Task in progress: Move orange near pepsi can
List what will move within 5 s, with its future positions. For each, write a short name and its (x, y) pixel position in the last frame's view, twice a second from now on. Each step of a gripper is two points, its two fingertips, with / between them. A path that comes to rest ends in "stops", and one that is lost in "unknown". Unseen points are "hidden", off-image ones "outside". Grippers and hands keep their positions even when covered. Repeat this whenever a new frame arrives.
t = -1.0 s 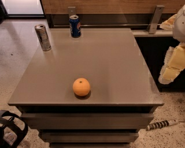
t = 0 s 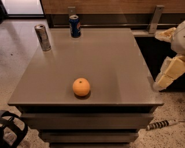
orange: (82, 87) (82, 87) (82, 87) (82, 87) (82, 87) (81, 87) (81, 85) (81, 84) stops
robot gripper: (155, 88)/(155, 36) (140, 95)/(144, 46) (123, 96)/(129, 50) (110, 99)/(116, 53) (98, 101)/(102, 56) (88, 102)/(91, 60) (83, 98)/(86, 66) (78, 95)/(81, 72) (76, 92)/(80, 74) stops

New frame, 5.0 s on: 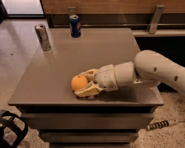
orange: (80, 84) (83, 66) (87, 49) (92, 34) (96, 27) (99, 27) (99, 30) (95, 33) (90, 35) (88, 36) (88, 35)
robot gripper: (75, 93)/(79, 75) (79, 76)/(83, 59) (82, 58)/(86, 43) (87, 43)/(92, 29) (92, 35)/(96, 23) (94, 33)/(98, 23) (94, 36)/(98, 26) (90, 39)/(94, 29) (85, 41)/(89, 31) (84, 41)/(88, 32) (83, 41)/(87, 32)

